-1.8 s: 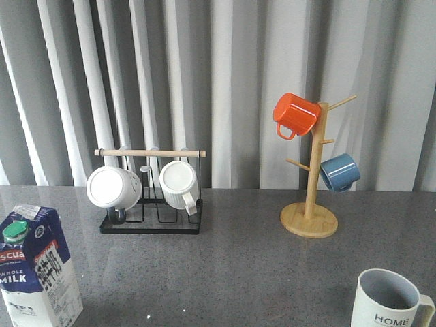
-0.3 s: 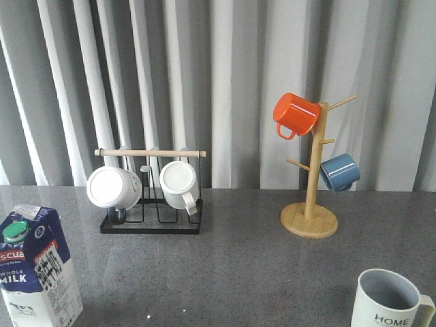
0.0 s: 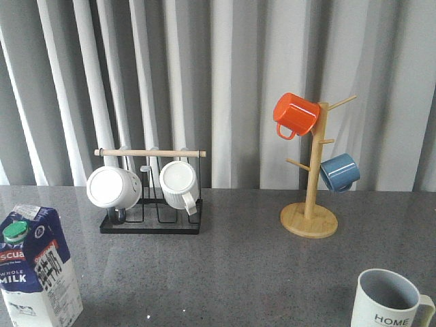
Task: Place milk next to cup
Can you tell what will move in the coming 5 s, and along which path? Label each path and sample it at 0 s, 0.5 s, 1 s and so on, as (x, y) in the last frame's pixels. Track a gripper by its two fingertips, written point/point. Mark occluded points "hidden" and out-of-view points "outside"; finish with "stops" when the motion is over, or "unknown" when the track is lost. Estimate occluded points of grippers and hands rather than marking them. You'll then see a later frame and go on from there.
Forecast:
white HOME mug: (390, 302) (390, 302) (390, 302) (390, 302) (387, 301) (361, 301) (319, 301) (278, 302) (281, 304) stops
robot's right gripper: outside outside outside outside outside (435, 317)/outside (360, 263)/(361, 262) (320, 306)/(323, 305) (325, 321)/(346, 313) (431, 323)/outside outside

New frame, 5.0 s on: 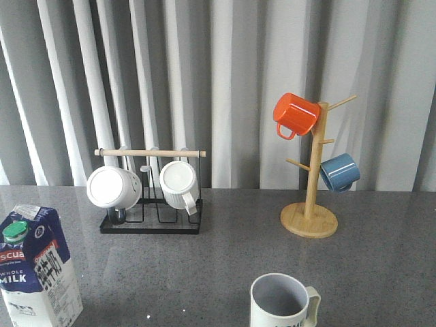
blue and white milk carton: (38, 270) (38, 270) (38, 270) (38, 270) (38, 270) (38, 270) (38, 270) (38, 270) (38, 269) (38, 267) (113, 197)
robot's left gripper: outside outside outside outside outside/(3, 176) outside/(17, 198) outside/(18, 207) outside/(33, 219) outside/(36, 235) (11, 239)/(35, 242) (81, 180)/(100, 179)

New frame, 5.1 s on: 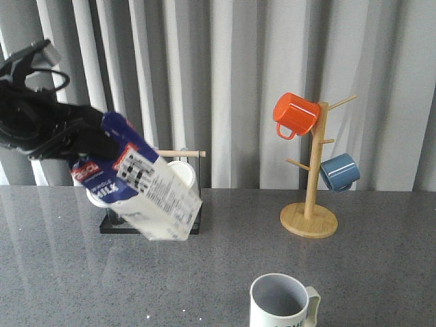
blue and white milk carton: (134, 178) (173, 211) (194, 244) (200, 263) (202, 264) (203, 264) (207, 264) (220, 267) stops
robot's left gripper: (97, 154)/(115, 151) (153, 188)/(171, 188) (171, 216)/(190, 217) (178, 232)/(197, 234) (179, 232)/(197, 234) (178, 232)/(201, 235) (184, 233)/(207, 234) (176, 206)/(201, 207) (142, 145)/(167, 144) (7, 114)/(8, 114) outside

